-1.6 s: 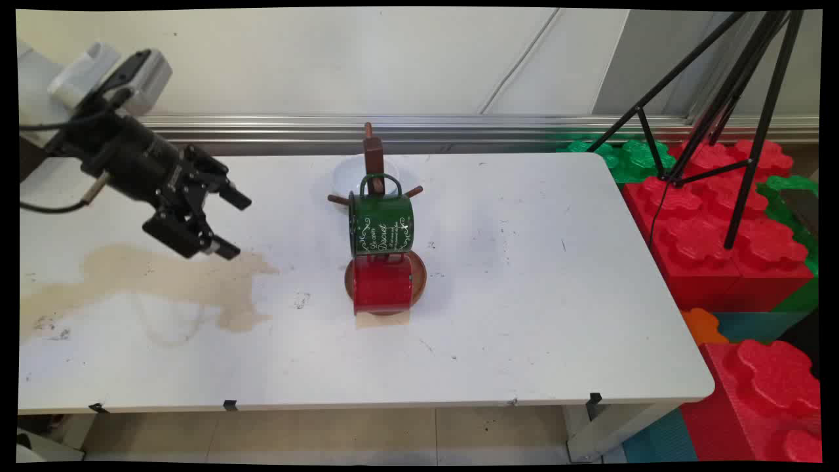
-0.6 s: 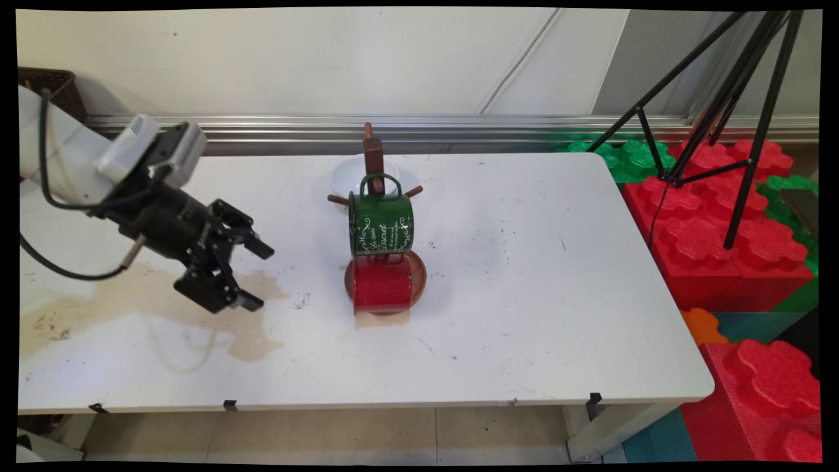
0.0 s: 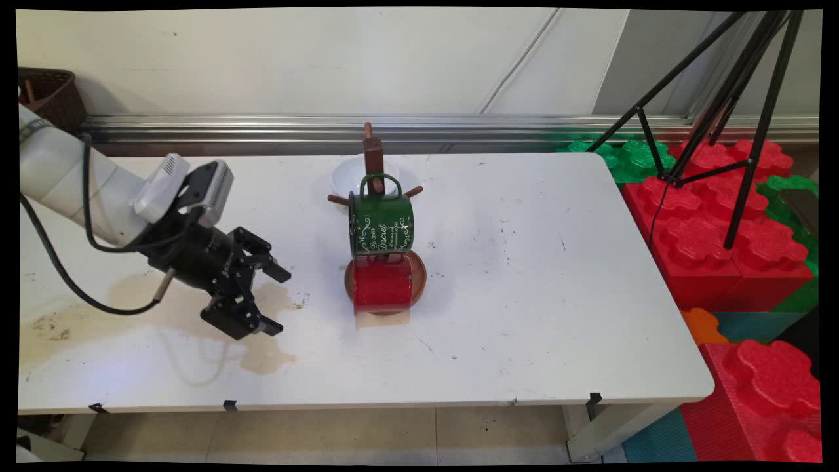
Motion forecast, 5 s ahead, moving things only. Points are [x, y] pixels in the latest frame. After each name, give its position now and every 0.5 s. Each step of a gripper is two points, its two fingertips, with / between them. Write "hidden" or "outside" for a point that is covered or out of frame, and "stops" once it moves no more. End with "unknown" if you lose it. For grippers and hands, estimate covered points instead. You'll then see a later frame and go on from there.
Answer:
robot gripper: [288, 277]/[279, 330] [302, 280]/[297, 333] [316, 282]/[314, 336] [328, 282]/[328, 335] [335, 281]/[338, 333] [338, 280]/[344, 332] [341, 279]/[348, 330] [342, 280]/[350, 329] [342, 280]/[351, 330] [343, 281]/[353, 330] [349, 283]/[357, 332]

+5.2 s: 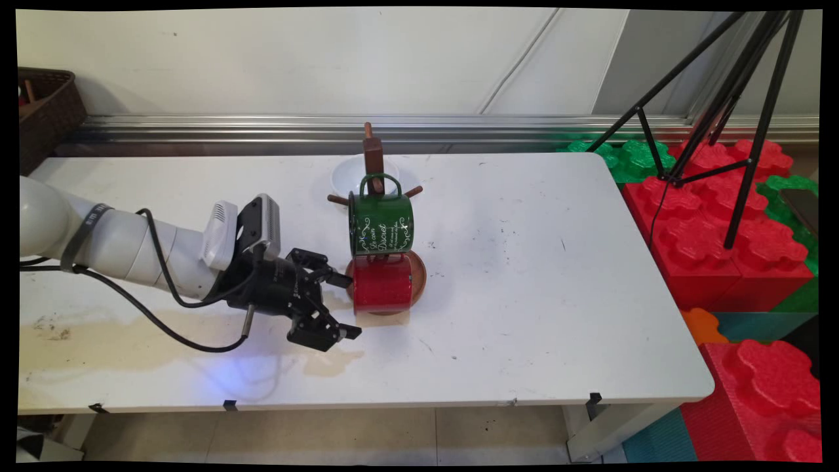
robot gripper: [351, 283]/[359, 333] [355, 284]/[363, 335] [359, 283]/[368, 333] [363, 282]/[374, 330] [366, 278]/[378, 326] [370, 281]/[382, 323] [375, 285]/[386, 319] [380, 292]/[390, 314] [385, 300]/[391, 311] stops

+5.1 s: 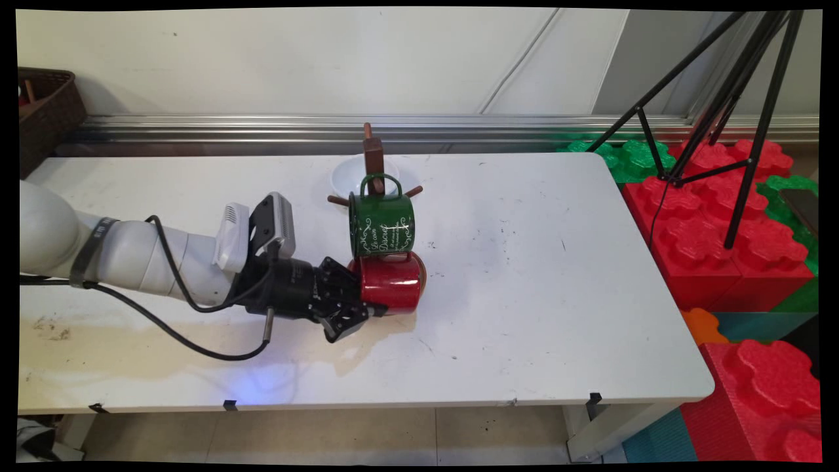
red mug: [389, 282] [391, 293] [391, 301] [386, 310] [376, 317] [360, 321] [339, 318] [316, 309] [290, 295] [259, 280] [237, 258]
green mug with white lettering: [381, 223] [369, 224] [359, 221] [362, 221] [371, 222] [380, 222] stops
robot gripper: [383, 302]/[387, 312] [383, 310]/[386, 322] [382, 319]/[383, 331] [379, 328]/[379, 341] [368, 337]/[366, 350] [350, 342]/[346, 354] [327, 341]/[322, 352] [301, 331]/[296, 341] [272, 314]/[267, 325] [241, 299]/[235, 308] [219, 275]/[214, 285]

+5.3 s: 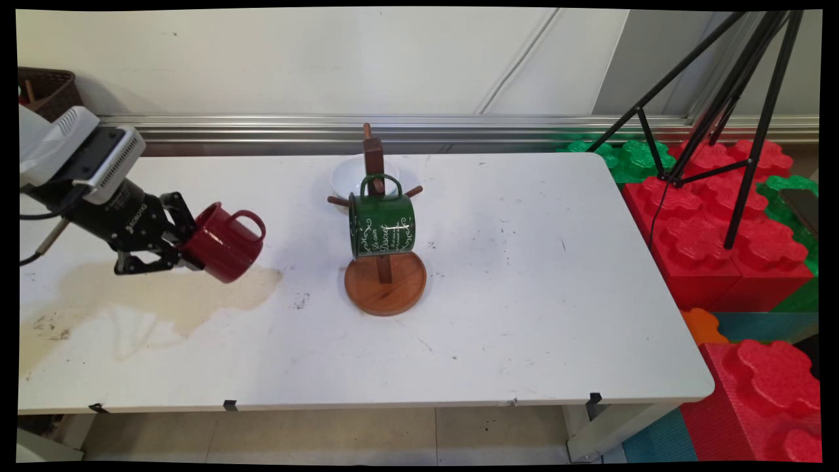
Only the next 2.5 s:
robot gripper: [206, 260]/[201, 269] [200, 245]/[194, 253] [197, 248]/[192, 256] [198, 257]/[192, 265] [197, 263]/[192, 271] [198, 266]/[193, 274]

